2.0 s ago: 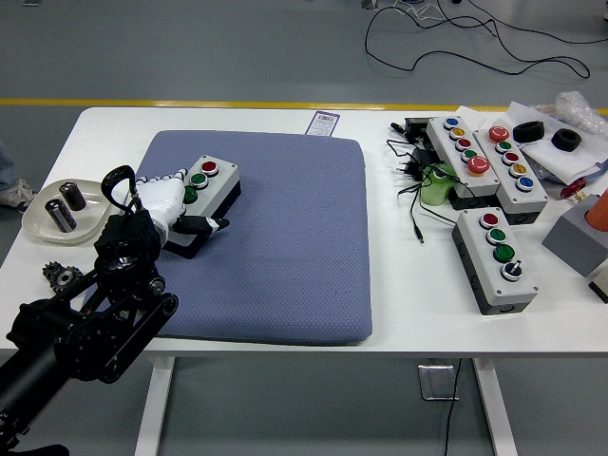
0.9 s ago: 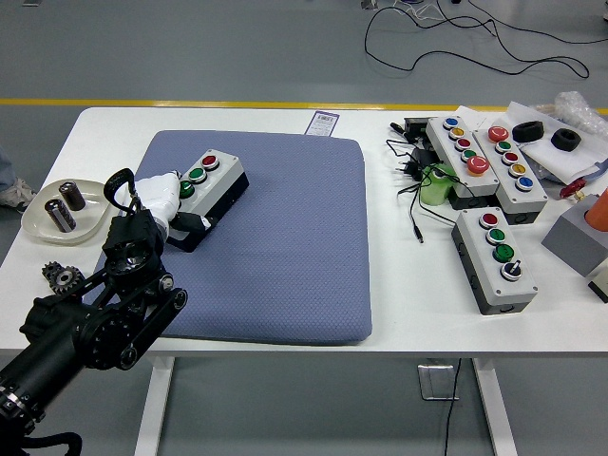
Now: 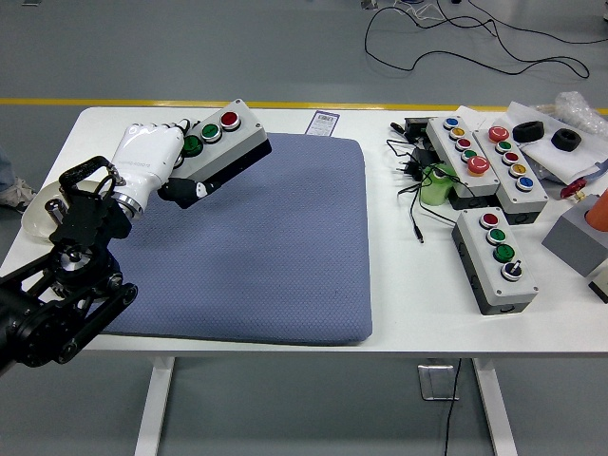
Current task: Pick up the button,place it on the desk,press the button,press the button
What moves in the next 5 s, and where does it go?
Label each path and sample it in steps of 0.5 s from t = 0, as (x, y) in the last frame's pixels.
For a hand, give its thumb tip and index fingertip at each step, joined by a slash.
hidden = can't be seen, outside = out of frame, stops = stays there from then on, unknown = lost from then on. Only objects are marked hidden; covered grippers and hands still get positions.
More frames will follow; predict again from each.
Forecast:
grey push-button box: (216, 154) (241, 173) (248, 212) (233, 228) (215, 233) (206, 236) stops
white five-fingered robot hand: (213, 187)/(198, 124) (231, 207)/(239, 135) (236, 243)/(257, 178) (221, 254)/(246, 194) (204, 259)/(228, 201) (196, 262)/(219, 204) (194, 259)/(229, 196) (214, 210)/(225, 138) (228, 182)/(214, 140) (228, 203)/(213, 198) (233, 225)/(218, 215)

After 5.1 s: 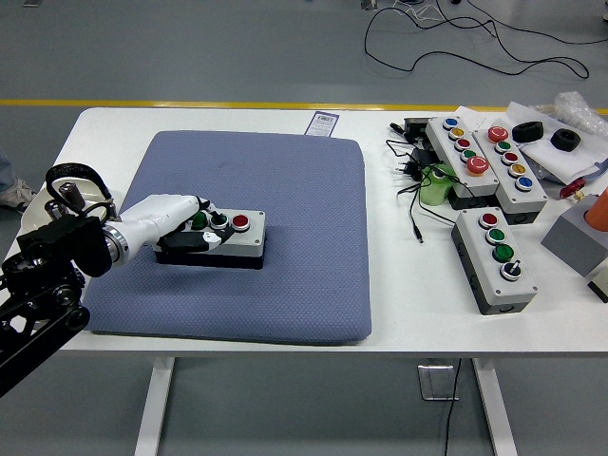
white five-fingered robot hand: (234, 229)/(219, 219) (237, 218)/(225, 212) (252, 216)/(239, 211) (248, 227)/(237, 220) (218, 172)/(210, 165) (143, 81)/(147, 78) (83, 75)/(101, 79) (71, 85)/(96, 92) stops

